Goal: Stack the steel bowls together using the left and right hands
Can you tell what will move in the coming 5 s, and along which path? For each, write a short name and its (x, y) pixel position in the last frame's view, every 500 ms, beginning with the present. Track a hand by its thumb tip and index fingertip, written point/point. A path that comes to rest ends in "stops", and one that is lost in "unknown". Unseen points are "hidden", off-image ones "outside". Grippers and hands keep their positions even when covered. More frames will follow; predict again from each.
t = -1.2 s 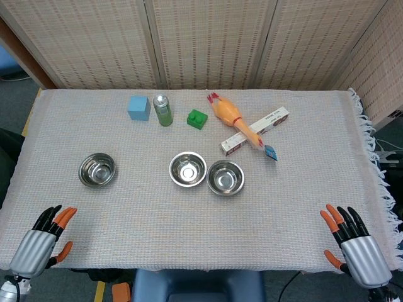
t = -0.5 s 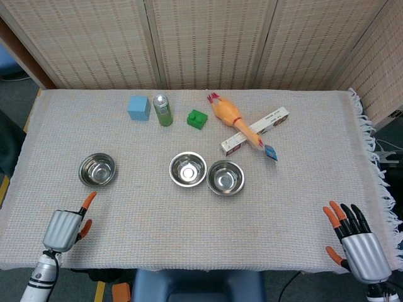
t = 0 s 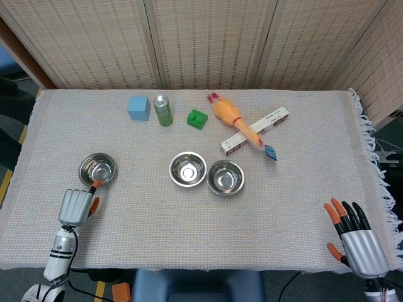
steel bowl: (97, 170) (97, 170) (103, 164) (139, 155) (176, 167) (182, 171) (182, 174) stops
steel bowl: (188, 169) (188, 169) (188, 169) (188, 169) (188, 169) (184, 172) (182, 174) stops
steel bowl: (225, 177) (225, 177) (225, 177) (225, 177) (225, 177) (225, 177) (225, 177) (225, 177) (225, 177) (222, 176) (204, 174)
left robot hand: (98, 199)/(100, 182) (98, 189)/(98, 177) (101, 182)/(99, 171) (133, 174)/(130, 164) (170, 184)/(170, 174) (174, 188)/(182, 167) (159, 195)/(165, 168) (116, 202)/(120, 173) (75, 210)/(73, 179) (63, 210)/(58, 178) (58, 209)/(51, 177)
right robot hand: (329, 245)/(326, 204) (330, 242)/(327, 202) (332, 241)/(330, 201) (333, 241)/(332, 201) (336, 240)/(336, 199) (334, 239)/(334, 198) (296, 222)/(290, 186) (264, 210)/(255, 183) (239, 199)/(233, 169) (225, 192)/(220, 162) (206, 190)/(202, 159)

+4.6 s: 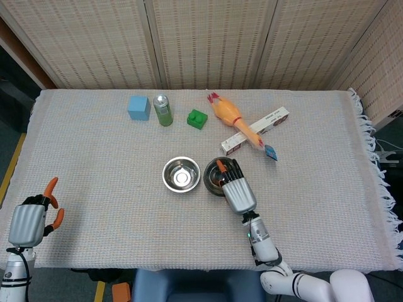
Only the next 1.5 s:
steel bowl: (222, 176) (200, 174) (182, 172) (180, 173)
left robot hand: (62, 209)/(57, 178) (57, 208)/(50, 177) (52, 208)/(44, 176) (50, 209)/(42, 177)
right robot hand: (223, 191)/(218, 161) (202, 189)/(198, 159) (187, 189)/(181, 157) (192, 192)/(179, 160)

